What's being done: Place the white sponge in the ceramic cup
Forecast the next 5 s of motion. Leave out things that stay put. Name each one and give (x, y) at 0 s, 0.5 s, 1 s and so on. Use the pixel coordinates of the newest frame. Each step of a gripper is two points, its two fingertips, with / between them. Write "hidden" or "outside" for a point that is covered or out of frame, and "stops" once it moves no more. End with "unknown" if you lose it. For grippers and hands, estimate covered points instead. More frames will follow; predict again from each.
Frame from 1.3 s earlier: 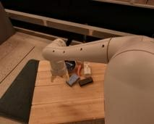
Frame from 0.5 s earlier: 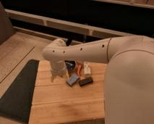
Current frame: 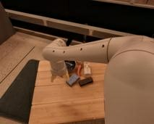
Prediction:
robot's right gripper: (54, 82)/(69, 80) (54, 82)/(68, 80) (55, 79)/(69, 76) (58, 74)/(72, 70) (62, 74)/(75, 71) (67, 75)/(80, 72) (67, 78)/(80, 74) (67, 78)/(79, 75) (66, 81)/(77, 77) (65, 85)/(75, 79) (67, 84)/(71, 81)

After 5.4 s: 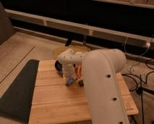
blue-gray sponge: (71, 80) (71, 80) (70, 77) (69, 71) (71, 66) (74, 61) (76, 56) (75, 47) (76, 46) (76, 49) (76, 51)
robot's right gripper: (69, 81)/(69, 81) (67, 80)/(67, 80) (65, 78)/(66, 77) (64, 70)/(65, 70) (67, 63)/(68, 63) (71, 58)/(72, 58) (71, 54)/(72, 54) (72, 46)/(73, 45) (74, 47)/(75, 47) (73, 50)/(74, 50) (74, 51)/(75, 51)

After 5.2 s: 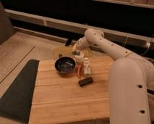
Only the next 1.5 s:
robot's right gripper: (74, 52)/(74, 52) (70, 54)/(77, 54) (69, 53)/(80, 54) (70, 52)/(80, 53)

